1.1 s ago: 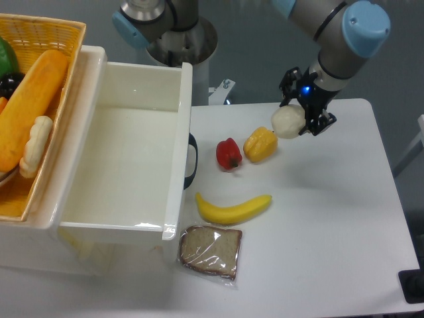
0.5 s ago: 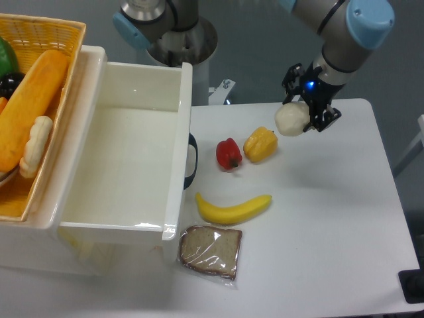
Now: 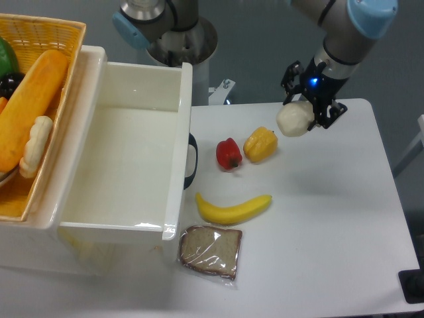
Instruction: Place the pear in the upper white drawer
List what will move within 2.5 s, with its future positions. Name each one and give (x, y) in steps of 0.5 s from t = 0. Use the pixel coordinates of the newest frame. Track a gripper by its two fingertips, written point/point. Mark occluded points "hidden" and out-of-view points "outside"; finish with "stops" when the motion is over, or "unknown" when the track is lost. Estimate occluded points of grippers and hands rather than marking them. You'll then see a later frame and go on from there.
pale cream pear: (295, 119) (276, 112) (240, 109) (203, 119) (178, 134) (152, 150)
gripper: (310, 129)/(288, 107) (297, 120)/(268, 102) (260, 114)/(226, 100) (211, 118)/(177, 102) (174, 122)/(140, 103) (168, 125)/(129, 101)

